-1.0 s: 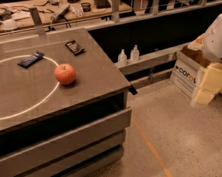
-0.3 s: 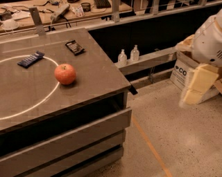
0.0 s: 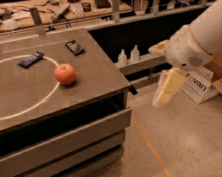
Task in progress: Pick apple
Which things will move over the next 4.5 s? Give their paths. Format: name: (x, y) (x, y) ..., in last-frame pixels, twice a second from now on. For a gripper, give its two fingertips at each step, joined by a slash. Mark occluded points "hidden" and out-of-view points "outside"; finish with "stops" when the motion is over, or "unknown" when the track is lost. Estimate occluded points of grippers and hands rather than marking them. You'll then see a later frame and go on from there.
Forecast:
red apple: (65, 74) (65, 74) (65, 74) (65, 74) (65, 74) (65, 74) (65, 74) (63, 67) (61, 60) (58, 48)
robot gripper: (155, 105)/(149, 50) (124, 104)/(120, 51) (117, 102)/(114, 49) (101, 98)/(101, 51) (84, 94)/(88, 54) (73, 92)/(76, 58) (66, 89)/(67, 60) (62, 80)/(65, 56) (58, 70)/(62, 51) (54, 59)/(60, 39)

